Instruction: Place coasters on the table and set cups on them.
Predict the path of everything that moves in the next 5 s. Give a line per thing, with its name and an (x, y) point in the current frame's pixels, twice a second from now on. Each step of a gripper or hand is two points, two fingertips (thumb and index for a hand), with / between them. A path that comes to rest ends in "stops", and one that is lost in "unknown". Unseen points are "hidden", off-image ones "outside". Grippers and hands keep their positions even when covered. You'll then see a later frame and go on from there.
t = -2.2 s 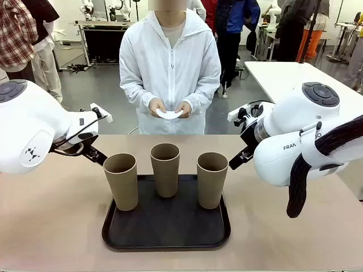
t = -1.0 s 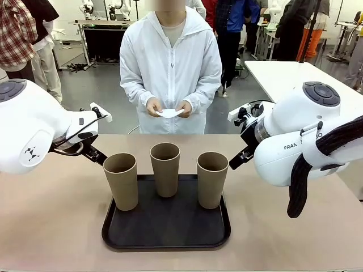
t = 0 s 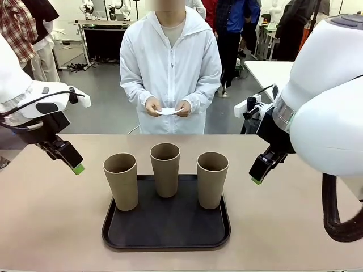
white round coaster: (169, 111) (169, 111) (168, 112) (168, 111) (168, 110) (171, 110) (171, 120) (171, 137) (171, 142) (171, 147) (171, 152)
hand on the left: (161, 110)/(162, 114) (161, 110)/(161, 114) (161, 110)/(161, 114) (161, 110)/(161, 114) (162, 109)/(162, 114) (162, 110)/(163, 114) (161, 107)/(164, 112) (158, 104)/(163, 108) (157, 105)/(161, 109) (155, 106)/(160, 110) (154, 107)/(158, 111)
hand on the right: (175, 110)/(176, 114) (175, 110)/(175, 114) (175, 110)/(176, 114) (174, 109)/(175, 114) (173, 108)/(174, 113) (177, 108)/(176, 113) (176, 118)/(177, 123) (175, 135)/(178, 140) (172, 126)/(174, 131) (169, 117)/(170, 121) (166, 108)/(166, 112)
robot's left gripper: (80, 171)/(59, 157) (83, 162)/(65, 153) (37, 123)/(44, 135) outside outside/(2, 143) stops
robot's right gripper: (279, 160)/(257, 179) (270, 158)/(250, 168) (301, 149)/(303, 136) (344, 163)/(357, 139) (345, 165)/(356, 142) stops

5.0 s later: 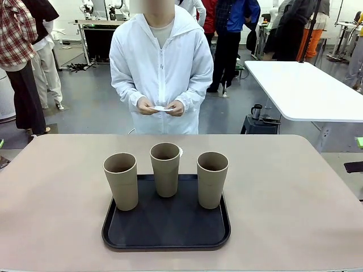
white round coaster: (161, 109) (160, 109) (161, 109) (166, 109) (171, 109) stops
hand on the left: (154, 107)/(158, 111) (153, 107)/(158, 111) (154, 107)/(158, 112) (159, 107)/(162, 112) (164, 108)/(166, 112) (166, 108)/(167, 112) (166, 108)/(167, 113) stops
hand on the right: (166, 108)/(166, 112) (165, 108)/(166, 113) (165, 108)/(166, 113) (171, 108)/(172, 113) (176, 108)/(178, 112) stops
robot's left gripper: outside/(1, 144) outside/(2, 145) (7, 154)/(23, 154) (36, 168)/(49, 151) (40, 168)/(51, 152) (55, 179)/(67, 157) (71, 171)/(75, 152) (76, 174)/(82, 156) (74, 174)/(81, 156) (89, 183)/(96, 164) (97, 182)/(105, 163)

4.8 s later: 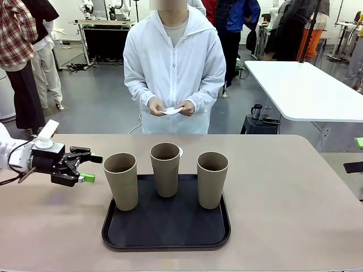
tall brown cup: (121, 181) (121, 181) (122, 181) (123, 182) (124, 182) (124, 182) (125, 182) (125, 172) (119, 144) (122, 132) (125, 121)
robot's left gripper: (94, 180)/(102, 161) (100, 186)/(110, 168) (106, 187)/(115, 168) (110, 190)/(119, 170) (117, 195)/(125, 174) (122, 203)/(131, 182) (134, 194)/(138, 185) (129, 195)/(137, 177) (122, 157)/(129, 139) (123, 141)/(129, 126) (126, 134)/(131, 120)

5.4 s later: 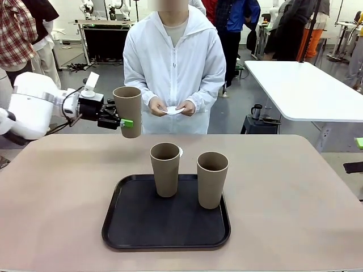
tall brown cup: (128, 112) (154, 121) (161, 123) (162, 124) (162, 125) (162, 129) (172, 131) stops
robot's left gripper: (132, 124)/(135, 112) (155, 132)/(158, 120) (164, 134)/(167, 122) (164, 135)/(167, 123) (164, 135)/(167, 123) (165, 139)/(168, 127) (174, 142)/(178, 130) stops

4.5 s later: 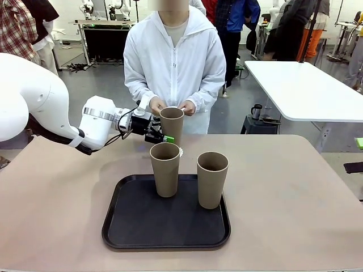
tall brown cup: (171, 129) (171, 131) (168, 133) (168, 134) stops
robot's left gripper: (173, 140)/(176, 129) (173, 142)/(176, 131) (171, 144)/(174, 133) (169, 145)/(172, 134) (169, 145)/(172, 134) (168, 145)/(172, 134) (168, 145)/(172, 134) (167, 146)/(172, 133) (168, 147)/(173, 135) (166, 149)/(172, 137) (165, 150)/(171, 138)

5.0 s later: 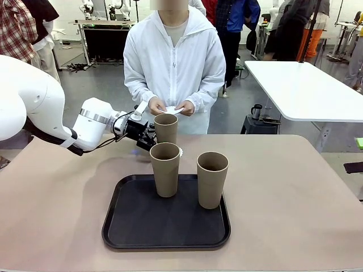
robot's left gripper: (165, 150)/(171, 138) (165, 152)/(171, 140) (164, 153)/(170, 141) (161, 152)/(166, 141) (150, 146)/(154, 135) (139, 133)/(141, 121) (126, 125)/(120, 116) (127, 124)/(120, 115) (127, 124)/(120, 116) (127, 123)/(119, 115) (106, 113)/(88, 115)

